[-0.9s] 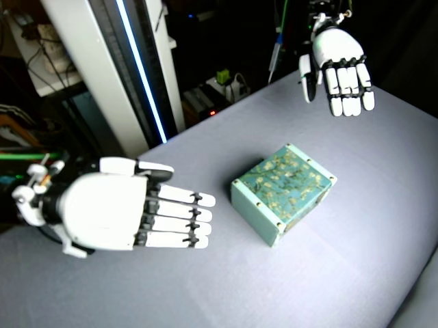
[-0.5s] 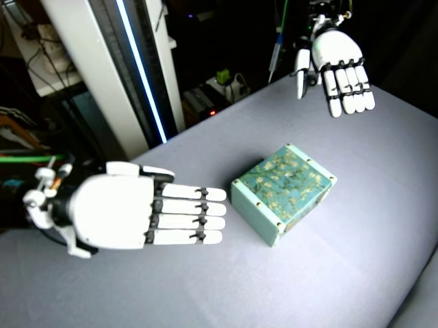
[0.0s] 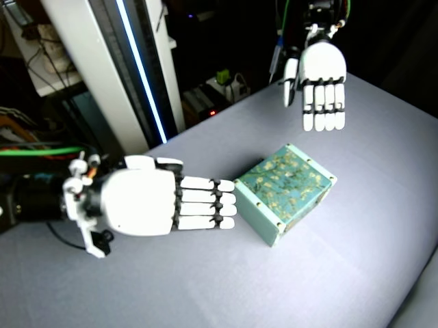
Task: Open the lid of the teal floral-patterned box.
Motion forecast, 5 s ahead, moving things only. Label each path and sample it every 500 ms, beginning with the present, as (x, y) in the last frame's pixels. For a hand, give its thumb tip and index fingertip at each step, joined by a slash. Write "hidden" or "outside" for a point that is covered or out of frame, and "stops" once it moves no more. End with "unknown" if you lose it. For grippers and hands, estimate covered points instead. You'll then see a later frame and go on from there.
teal floral box with hinged lid: (283, 192) (283, 192) (283, 192) (282, 193) (282, 193) (282, 193) (282, 193) (282, 193) (282, 194) (290, 193) (296, 190)
left robot hand: (182, 166)/(233, 186) (181, 172)/(231, 190) (186, 175)/(235, 189) (187, 175)/(236, 190) (193, 170)/(242, 185) (196, 167)/(246, 184) (191, 174)/(242, 196) (188, 180)/(237, 200) (192, 185)/(237, 204) (201, 176)/(248, 201) (207, 165)/(260, 195)
right robot hand: (287, 106)/(308, 130) (278, 115)/(295, 143) (278, 119)/(294, 146) (277, 122)/(293, 149) (278, 121)/(296, 149) (280, 121)/(299, 149) (285, 120)/(305, 147) (282, 126)/(302, 153) (282, 129)/(302, 157) (287, 127)/(314, 153) (296, 123)/(330, 143)

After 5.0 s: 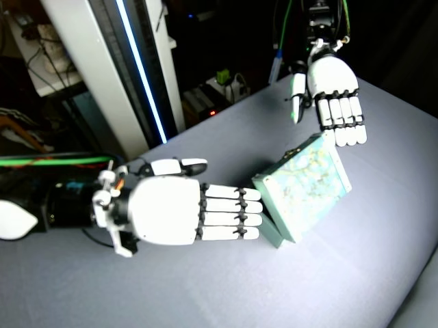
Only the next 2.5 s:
teal floral box with hinged lid: (296, 190) (298, 190) (300, 191) (304, 193) (308, 195) (310, 197)
left robot hand: (207, 165)/(260, 195) (212, 157)/(268, 192) (220, 159)/(278, 195) (229, 165)/(288, 203) (239, 174)/(298, 215) (249, 185)/(308, 230)
right robot hand: (296, 123)/(330, 143) (299, 123)/(339, 141) (306, 125)/(353, 141) (313, 130)/(365, 147) (321, 137)/(376, 155) (330, 145)/(386, 164)

